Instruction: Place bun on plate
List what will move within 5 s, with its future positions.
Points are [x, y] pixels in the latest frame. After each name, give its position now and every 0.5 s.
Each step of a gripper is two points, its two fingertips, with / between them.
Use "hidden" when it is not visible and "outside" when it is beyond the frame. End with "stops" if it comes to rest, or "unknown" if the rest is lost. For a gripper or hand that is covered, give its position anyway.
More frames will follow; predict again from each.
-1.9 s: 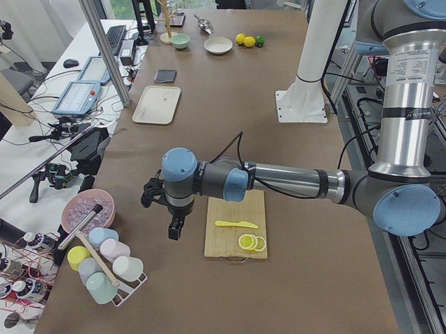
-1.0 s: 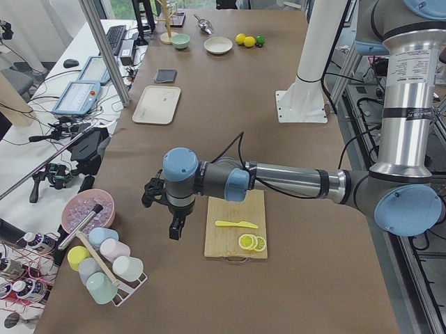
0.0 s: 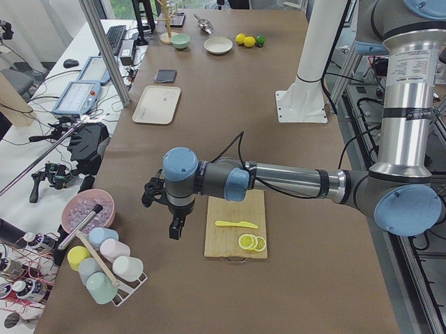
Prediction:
robot's left gripper: [178, 235]/[186, 211] [178, 236]/[186, 212] [178, 236]/[186, 212] [178, 235]/[186, 211] [177, 235]/[186, 211] [176, 234]/[185, 210] [175, 231]/[184, 208] [167, 218]/[178, 196] [164, 220]/[171, 196] stops
robot's right gripper: [222, 12]/[224, 8] [222, 12]/[224, 8] [221, 12]/[224, 7] [221, 12]/[224, 7] [221, 12]/[224, 8] [219, 10]/[221, 6] [217, 10]/[219, 5] [217, 12]/[219, 8] [215, 18]/[215, 14] [214, 25]/[215, 21] [216, 35]/[217, 31]

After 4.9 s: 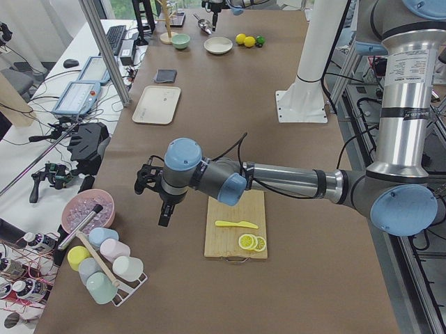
round cream plate: [218, 45] [218, 45] [218, 45] [216, 45] [209, 42] [203, 41] [208, 62] [212, 82] [215, 96] [217, 103] [217, 105]
robot's left gripper: [163, 222]/[171, 198] [163, 223]/[171, 199] [163, 223]/[171, 199] [163, 223]/[171, 199] [162, 220]/[170, 197] [161, 209]/[169, 187] [172, 186]/[177, 166] [181, 185]/[186, 166] [186, 187]/[191, 168] [190, 187]/[195, 168] [197, 184]/[203, 166]
robot's right gripper: [215, 34]/[216, 31] [219, 41]/[220, 37] [221, 43]/[221, 39] [221, 42]/[221, 42] [216, 38]/[216, 38] [206, 37]/[206, 37] [206, 54]/[206, 54] [214, 75]/[214, 74] [216, 90]/[216, 89] [219, 94]/[219, 94] [219, 94]/[220, 90]

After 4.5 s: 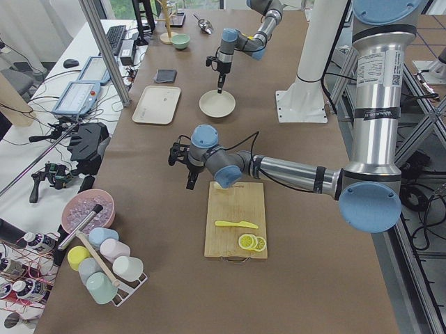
small pale bun: [222, 184] [222, 184] [222, 184] [222, 184] [222, 184] [221, 184] [216, 172] [210, 160] [211, 142] [216, 122] [220, 103]
robot's left gripper: [190, 187]/[195, 168] [198, 184]/[203, 166] [207, 182]/[213, 165] [214, 191]/[220, 175] [219, 190]/[224, 176] [220, 188]/[223, 180] [220, 185]/[222, 180] [215, 171]/[217, 167] [201, 140]/[203, 136] [208, 116]/[210, 112] [221, 104]/[222, 100]
robot's right gripper: [219, 94]/[219, 94] [218, 93]/[220, 89] [208, 77]/[212, 72] [203, 69]/[207, 64] [201, 67]/[206, 62] [201, 67]/[205, 62] [200, 66]/[204, 61] [199, 65]/[203, 60] [197, 60]/[201, 56] [195, 49]/[196, 43] [196, 27]/[197, 22]

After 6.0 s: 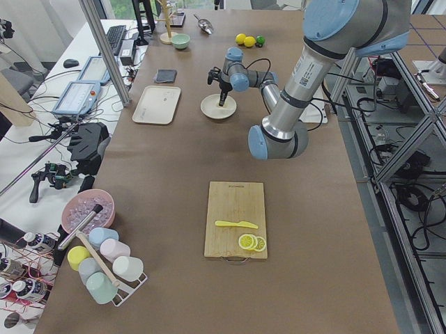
robot's left gripper: [221, 107]/[222, 104] [219, 108]/[220, 105] [217, 110]/[218, 106] [215, 107]/[218, 97] [198, 110]/[202, 98] [175, 125]/[182, 113] [166, 152]/[172, 138] [162, 183]/[172, 165] [174, 220]/[183, 197] [198, 240]/[203, 215] [200, 251]/[206, 225]
robot's right gripper: [218, 12]/[217, 7] [222, 8]/[221, 3] stops

